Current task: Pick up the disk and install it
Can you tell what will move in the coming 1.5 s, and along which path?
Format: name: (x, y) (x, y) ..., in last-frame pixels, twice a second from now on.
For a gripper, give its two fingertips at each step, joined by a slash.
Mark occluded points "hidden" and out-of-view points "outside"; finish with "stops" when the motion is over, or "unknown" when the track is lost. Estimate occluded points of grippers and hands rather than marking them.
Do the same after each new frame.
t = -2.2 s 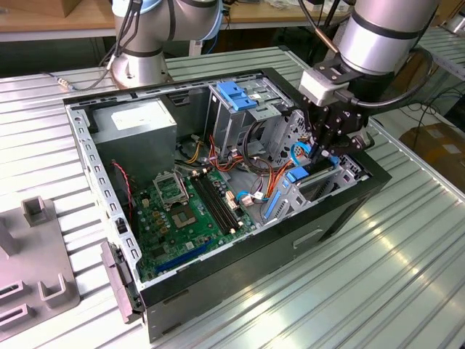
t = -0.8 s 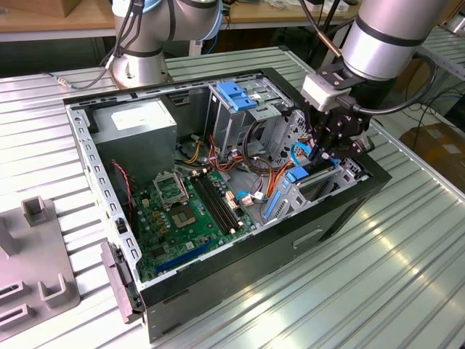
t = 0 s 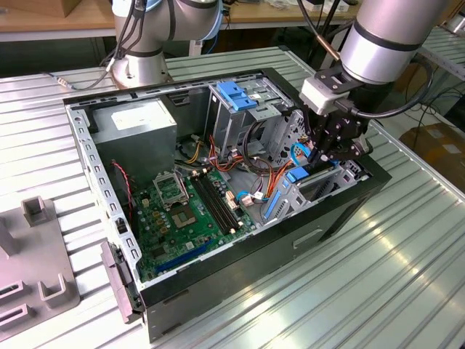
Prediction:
gripper: (316, 159)/(319, 161) (316, 157)/(320, 162) (319, 150)/(325, 155) (321, 147)/(326, 152)

